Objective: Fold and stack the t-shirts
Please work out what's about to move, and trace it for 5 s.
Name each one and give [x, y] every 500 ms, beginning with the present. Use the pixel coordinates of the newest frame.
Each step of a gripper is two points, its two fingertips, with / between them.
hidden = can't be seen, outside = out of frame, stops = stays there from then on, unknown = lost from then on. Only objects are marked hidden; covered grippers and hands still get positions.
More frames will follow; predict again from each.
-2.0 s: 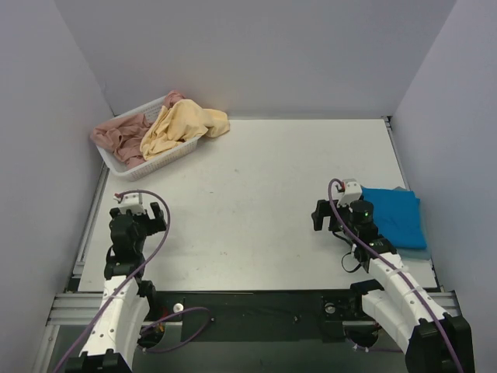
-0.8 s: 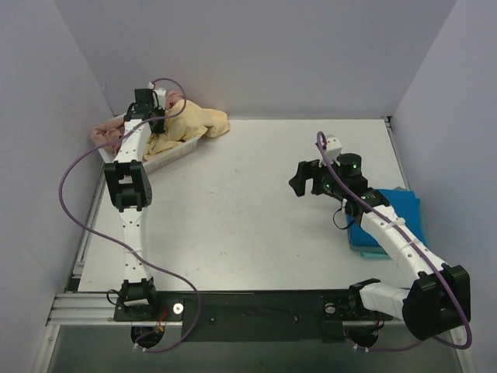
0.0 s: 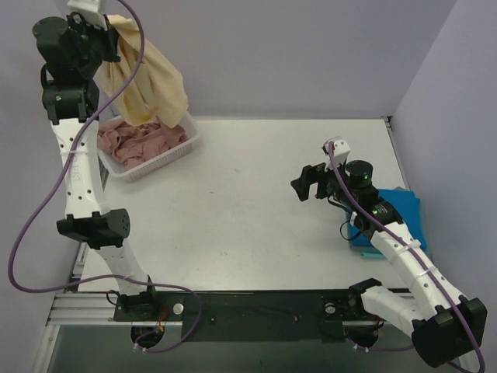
pale yellow t-shirt: [144, 79] [175, 151] [255, 238] [262, 235] [262, 233] [262, 226] [261, 224] [258, 223] [252, 221] [231, 222] [233, 209]
robot's left gripper: [117, 28]/[117, 28] [174, 86]/[174, 86] [255, 203]/[261, 223] [165, 176]/[185, 182] [154, 189]/[175, 192] [153, 187]/[175, 191] [153, 186]/[174, 189] [153, 188]/[175, 192] [152, 188]/[173, 192] [127, 167]/[152, 170] [167, 167]/[183, 176]
robot's right gripper: [291, 182]/[316, 172] [289, 190]/[313, 180] [300, 181]/[325, 179] [254, 214]/[267, 201] [235, 218]/[237, 214] [259, 158]/[278, 143] [265, 259]/[267, 239] [276, 283]/[273, 264] [272, 269]/[271, 266] [224, 168]/[226, 166] [315, 194]/[317, 195]

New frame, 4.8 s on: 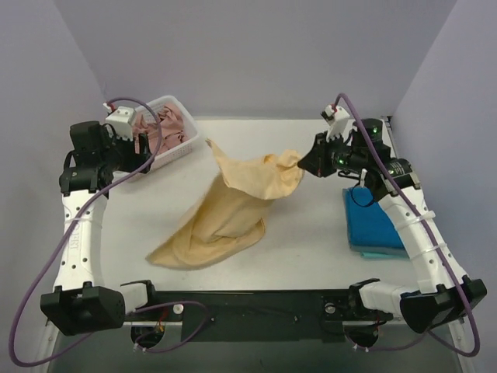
pale yellow t-shirt: [228, 206] [242, 214] [249, 218] [249, 216] [261, 159] [268, 131] [251, 190] [244, 200] stops
robot's left gripper: [133, 153]/[154, 157] [179, 212]/[191, 227] [171, 204]/[179, 222] [182, 211]/[183, 214] [148, 109]/[148, 109] [119, 97]/[119, 97] [145, 219]/[145, 219] [148, 230]/[148, 230] [150, 228]/[150, 228] [150, 227]/[150, 227] [140, 222]/[140, 222]
robot's right gripper: [297, 163]/[299, 162] [319, 201]/[321, 201] [320, 196]/[322, 197] [320, 192]/[322, 192] [350, 110]/[352, 110] [371, 104]/[373, 105] [328, 210]/[329, 211] [299, 177]/[306, 179] [299, 207]/[318, 208] [287, 237]/[297, 238] [311, 224]/[313, 224]

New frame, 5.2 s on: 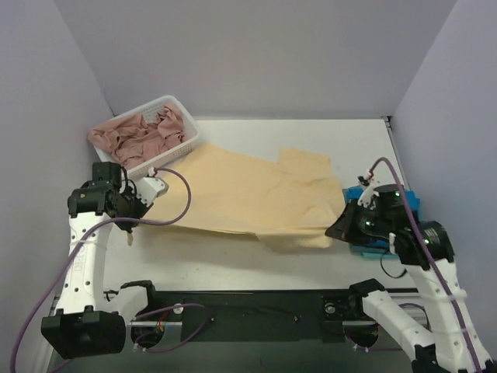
pale yellow t-shirt: [246, 198] [255, 169] [270, 76] [268, 139] [264, 210] [264, 214] [261, 214] [261, 214] [257, 214] [253, 210] [250, 206]
robot's left gripper: [137, 223]/[137, 223] [150, 146]/[150, 146] [155, 42]/[155, 42] [162, 131]/[162, 131] [166, 261]/[166, 261] [170, 265]/[169, 273] [169, 239]/[174, 249] [179, 214]/[188, 219] [169, 217]/[169, 217] [146, 220]/[159, 227] [187, 254]/[186, 271]
robot's right gripper: [326, 232]/[328, 232] [346, 133]/[348, 135] [417, 20]/[417, 22] [376, 143]/[378, 145] [335, 261]/[337, 263] [336, 264]/[339, 266] [340, 259]/[342, 260] [338, 260]/[340, 261] [340, 260]/[342, 261] [337, 256]/[340, 258] [334, 240]/[336, 241]

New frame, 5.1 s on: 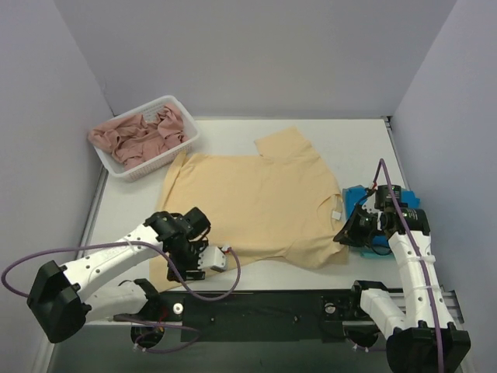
pale yellow t-shirt: [249, 205] [249, 205] [250, 206] [255, 197] [253, 193] [253, 191] [253, 191] [253, 191] [253, 191] [250, 194] [244, 218]
robot's left gripper: [185, 263]/[182, 281] [194, 267]/[192, 287] [190, 275]/[190, 275] [187, 220]/[187, 220] [182, 200]/[182, 200] [161, 177]/[163, 184] [153, 183]/[156, 193] [150, 236]/[155, 245] [158, 236]/[158, 236] [142, 230]/[142, 230] [131, 263]/[137, 272]
robot's right gripper: [334, 239]/[336, 240] [335, 238]/[337, 239] [336, 236]/[338, 237] [331, 203]/[333, 204] [324, 190]/[326, 191] [323, 181]/[325, 182] [323, 178]/[339, 180] [332, 224]/[347, 229] [335, 228]/[347, 237] [340, 228]/[343, 230] [336, 254]/[339, 256]

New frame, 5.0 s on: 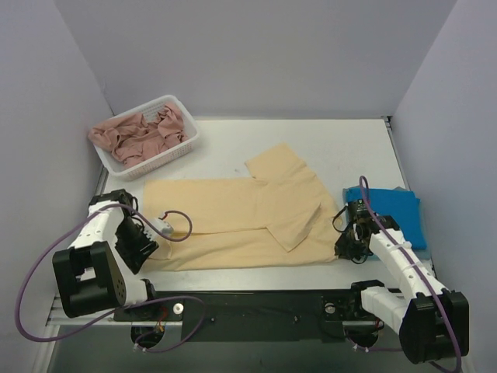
robot's left gripper: [132, 264]/[138, 273] [165, 230]/[170, 242] [170, 251]/[170, 252] [152, 227]/[152, 227] [147, 217]/[147, 217] [150, 219]/[150, 219] [145, 199]/[158, 211] [242, 204]/[244, 219] [261, 219]/[262, 230] [261, 221]/[261, 221] [259, 218]/[259, 218]
robot's right gripper: [336, 254]/[339, 256] [336, 255]/[339, 257] [336, 255]/[339, 257] [336, 256]/[339, 258] [336, 257]/[339, 260] [327, 214]/[338, 219] [322, 218]/[329, 220] [314, 212]/[322, 214] [313, 213]/[316, 214] [318, 213]/[320, 213] [323, 233]/[326, 234]

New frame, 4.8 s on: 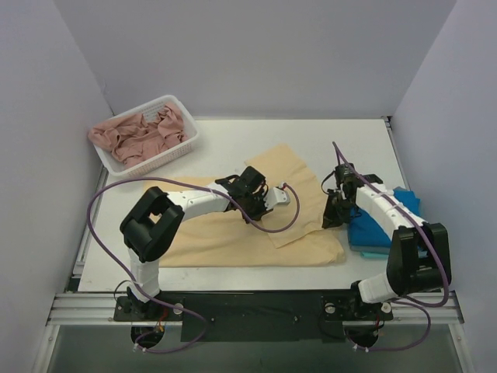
robot's left gripper: [259, 219]/[259, 219] [257, 213]/[259, 223] [281, 220]/[279, 233] [273, 236]/[273, 244] [275, 239]/[275, 241] [275, 244]/[275, 244] [269, 239]/[269, 239] [269, 229]/[264, 249] [227, 230]/[227, 230] [157, 255]/[157, 255] [147, 237]/[152, 246]
robot's right gripper: [322, 226]/[325, 227] [324, 235]/[326, 236] [321, 233]/[323, 234] [320, 235]/[323, 236] [322, 233]/[324, 235] [324, 232]/[326, 233] [326, 241]/[328, 242] [327, 229]/[334, 232] [334, 254]/[337, 255] [338, 259]/[340, 261] [335, 241]/[341, 245]

